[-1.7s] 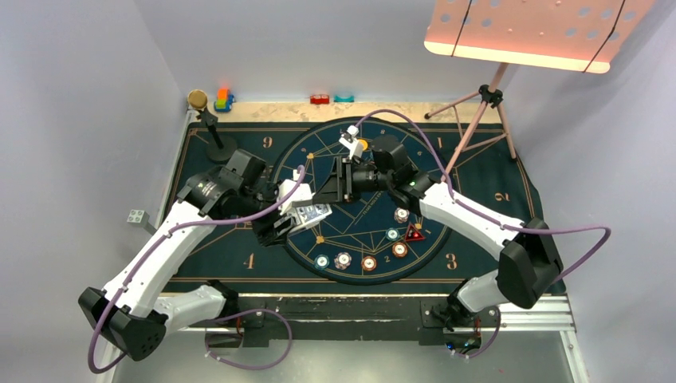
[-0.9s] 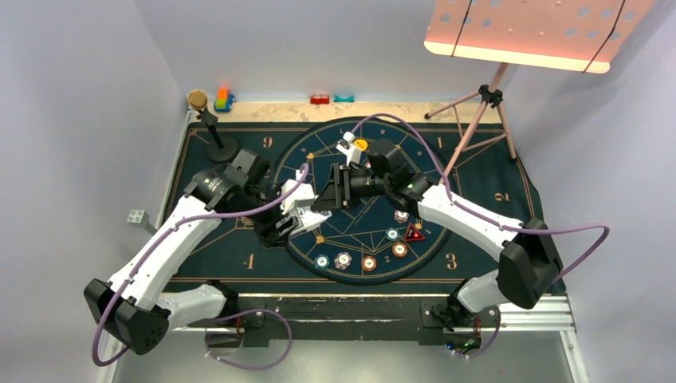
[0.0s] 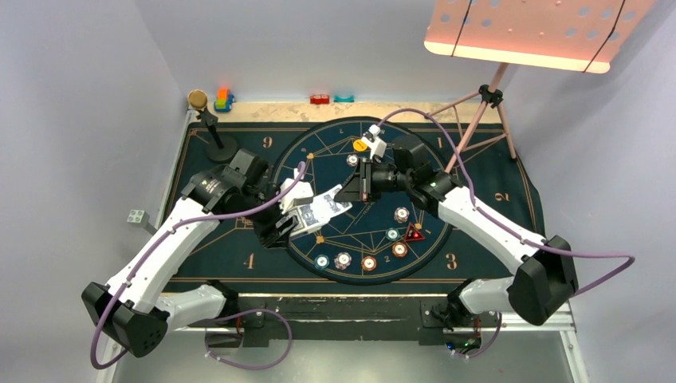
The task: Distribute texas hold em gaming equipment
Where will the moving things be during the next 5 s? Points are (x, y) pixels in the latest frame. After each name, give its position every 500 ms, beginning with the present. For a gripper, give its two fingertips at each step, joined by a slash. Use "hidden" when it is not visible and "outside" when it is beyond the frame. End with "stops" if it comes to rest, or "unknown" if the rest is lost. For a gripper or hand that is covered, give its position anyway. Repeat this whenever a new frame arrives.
blue-backed playing card: (332, 202) (346, 175) (318, 177) (285, 187) (273, 191) stops
blue-backed playing card: (311, 215) (311, 215) (309, 218) (308, 221) (308, 221) (310, 218) (311, 217) (311, 216) (315, 211) (320, 207) (326, 203)
right gripper: (334, 198)/(335, 200) (349, 168)/(351, 171) (319, 169)/(322, 172) (283, 176)/(289, 179) (285, 182)/(290, 188) (308, 190)/(312, 196) (314, 201)/(318, 208) (303, 209)/(308, 214) (313, 206)/(316, 210) (322, 202)/(324, 206) (328, 199)/(329, 202)

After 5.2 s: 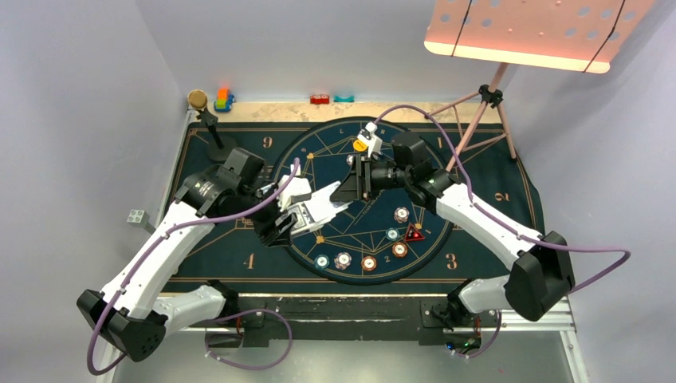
blue-backed playing card: (328, 201) (327, 199) (329, 208) (340, 234) (378, 298) (384, 307) stops
blue-backed playing card: (319, 210) (320, 208) (323, 213) (331, 233) (346, 293) (345, 304) stops
blue-backed playing card: hidden hidden hidden (315, 213) (316, 211) (314, 210) (314, 209) (315, 208) (315, 204) (316, 200) (322, 195)
right gripper: (330, 198)/(331, 200) (327, 195)/(328, 197) (329, 196)/(332, 201) (331, 197)/(336, 204) (332, 196)/(338, 206) (329, 201)/(338, 211) (317, 205)/(325, 212) (307, 207)/(312, 211) (312, 205)/(314, 208) (317, 200)/(320, 203) (326, 194)/(327, 196)

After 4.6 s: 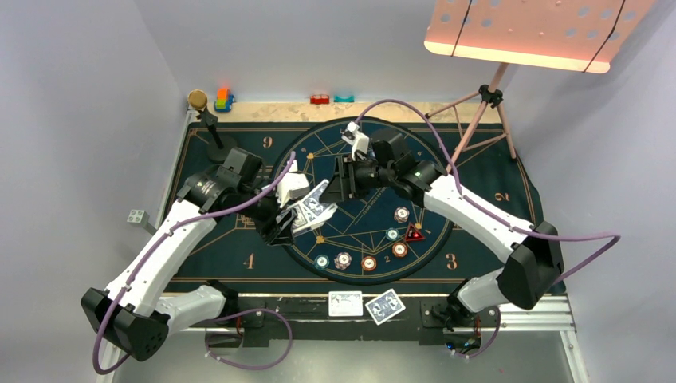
blue-backed playing card: (316, 200) (324, 193) (333, 181) (347, 149) (349, 137) (351, 137) stops
right gripper: (318, 200)/(320, 202) (328, 192)/(329, 194) (338, 180)/(339, 182) (350, 146)/(352, 149) (353, 132)/(355, 135) (355, 118)/(368, 125) (347, 131)/(368, 140) (323, 192)/(331, 198) (308, 211)/(313, 215) (308, 207)/(312, 211) (310, 200)/(313, 204)

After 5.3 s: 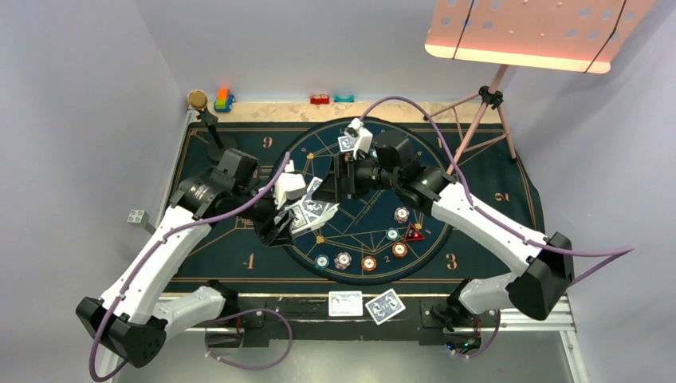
blue-backed playing card: (316, 199) (318, 197) (323, 192) (332, 181) (357, 178) (382, 190) (389, 211) (394, 217) stops
right gripper: (311, 197)/(314, 200) (316, 190)/(318, 193) (323, 181)/(325, 184) (334, 169)/(336, 172) (361, 166)/(362, 169) (387, 179)/(389, 182) (394, 201)/(401, 207) (386, 207)/(399, 218) (355, 208)/(363, 216) (323, 209)/(328, 215) (311, 206)/(314, 210)

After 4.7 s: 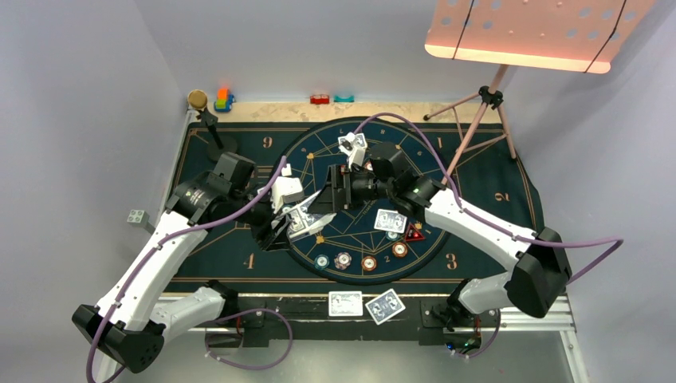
blue-backed playing card: (315, 208) (319, 204) (324, 199) (328, 193) (328, 167) (308, 162) (277, 175) (269, 185) stops
right gripper: (307, 210)/(311, 214) (315, 202)/(318, 206) (323, 195)/(325, 198) (330, 187)/(333, 190) (330, 160)/(331, 163) (307, 158)/(308, 161) (279, 167)/(282, 170) (277, 164)/(290, 172) (303, 145)/(314, 159) (313, 172)/(322, 182) (310, 201)/(317, 206)

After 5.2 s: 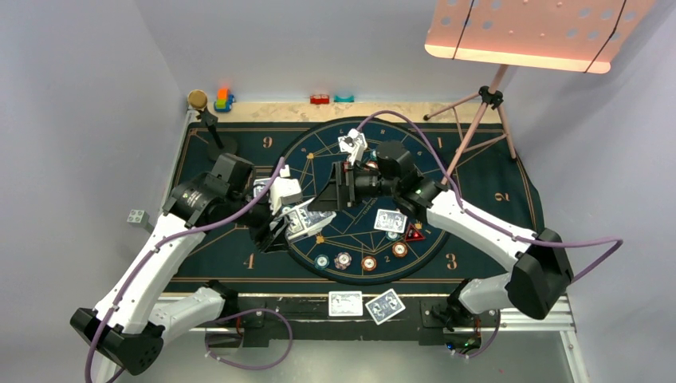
blue-backed playing card: (315, 213) (316, 213) (316, 211) (317, 206) (322, 199) (332, 183) (341, 158) (346, 136) (349, 136) (351, 143) (351, 143)
right gripper: (306, 207)/(312, 212) (308, 214)/(312, 217) (311, 211)/(314, 215) (316, 205)/(318, 208) (323, 196)/(324, 199) (333, 179)/(334, 183) (342, 153)/(344, 156) (351, 129)/(353, 132) (354, 124)/(360, 130) (349, 131)/(363, 144) (340, 158)/(355, 169)

